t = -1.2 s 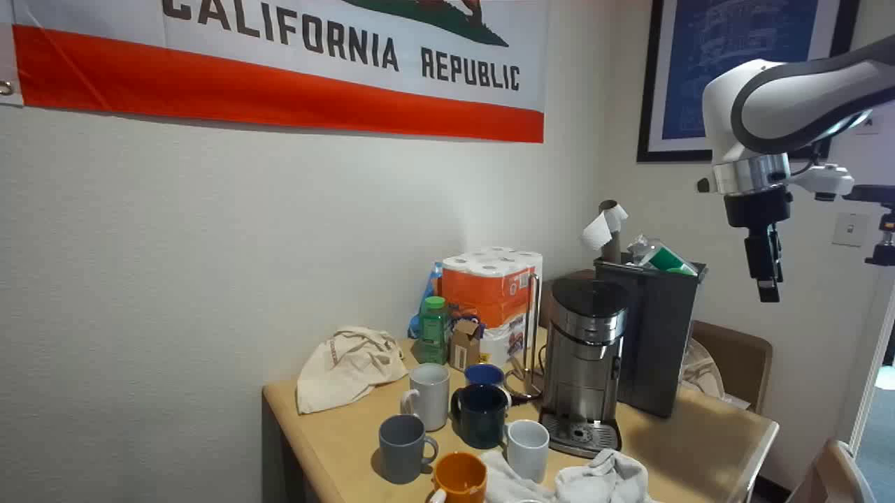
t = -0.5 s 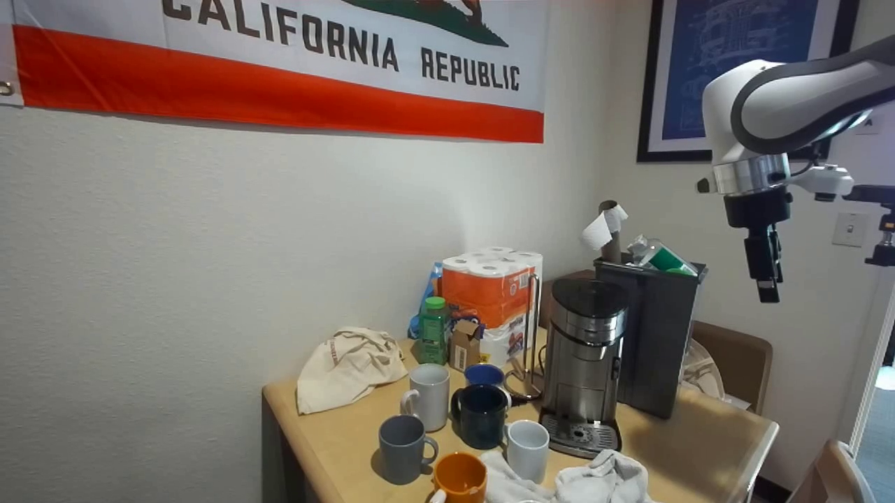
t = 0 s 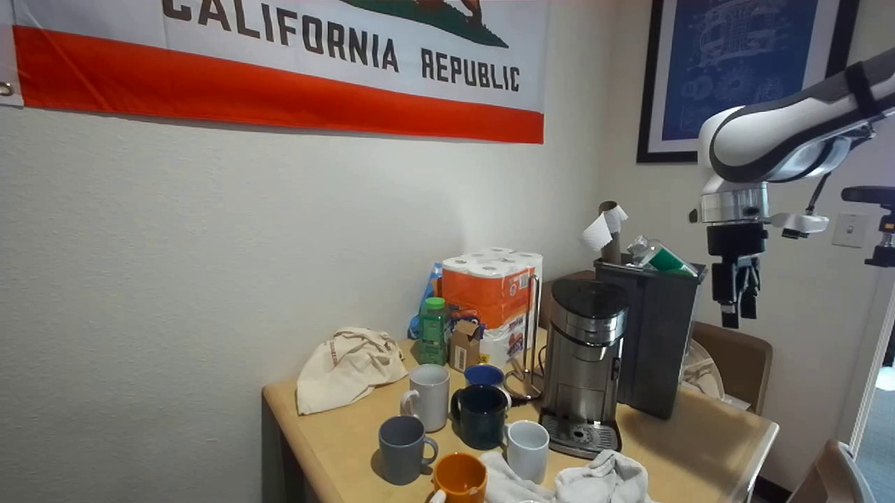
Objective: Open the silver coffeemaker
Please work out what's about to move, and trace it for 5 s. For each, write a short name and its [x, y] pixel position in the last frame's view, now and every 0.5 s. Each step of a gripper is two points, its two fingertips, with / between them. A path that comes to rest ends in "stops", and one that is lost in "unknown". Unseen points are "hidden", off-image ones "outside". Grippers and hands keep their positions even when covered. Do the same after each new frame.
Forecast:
black coffeemaker lid: [590, 295] [590, 295] [590, 295] [590, 295] [592, 289] [593, 280] [592, 273] [591, 266] [590, 261] stops
gripper: [747, 319]/[731, 327] [706, 336]/[673, 337] [686, 328]/[648, 320] [673, 326]/[635, 310] [670, 320]/[633, 302] [670, 314]/[633, 295] [666, 302]/[632, 280] [660, 293]/[629, 269] [658, 286]/[627, 263] [658, 279]/[626, 258] [656, 271]/[622, 252]

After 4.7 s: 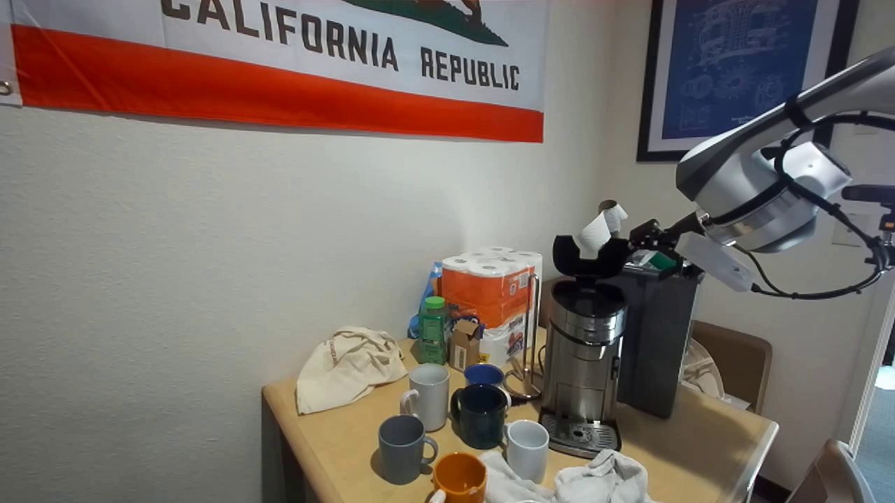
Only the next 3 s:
gripper: [659, 277]/[626, 257] [650, 268]/[615, 250] [639, 270]/[604, 256] [635, 275]/[601, 261] [624, 278]/[591, 265] [630, 274]/[598, 262] [642, 272]/[611, 262]

